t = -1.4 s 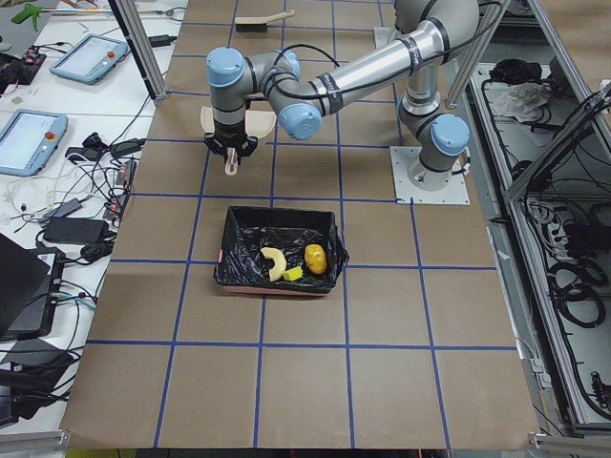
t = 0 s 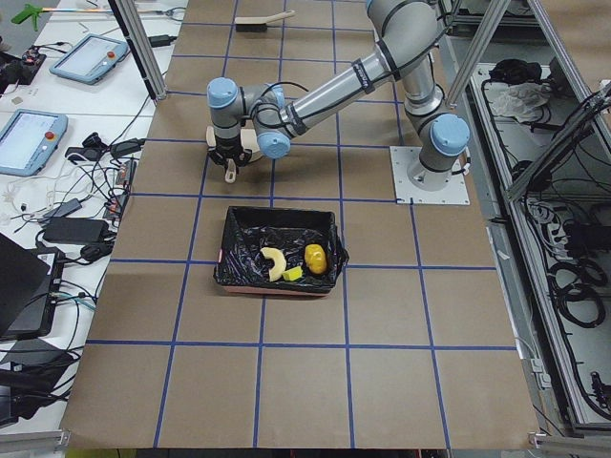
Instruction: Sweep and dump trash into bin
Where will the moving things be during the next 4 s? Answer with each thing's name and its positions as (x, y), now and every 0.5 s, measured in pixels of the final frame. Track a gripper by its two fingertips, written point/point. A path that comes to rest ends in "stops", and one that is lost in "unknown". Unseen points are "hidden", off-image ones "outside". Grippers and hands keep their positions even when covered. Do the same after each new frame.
robot's left gripper: (228, 171)/(238, 172) (228, 168)/(237, 168) (227, 167)/(238, 168) (216, 149)/(243, 148) (233, 122)/(258, 111) (263, 98)/(276, 81) (288, 86)/(289, 68) stops

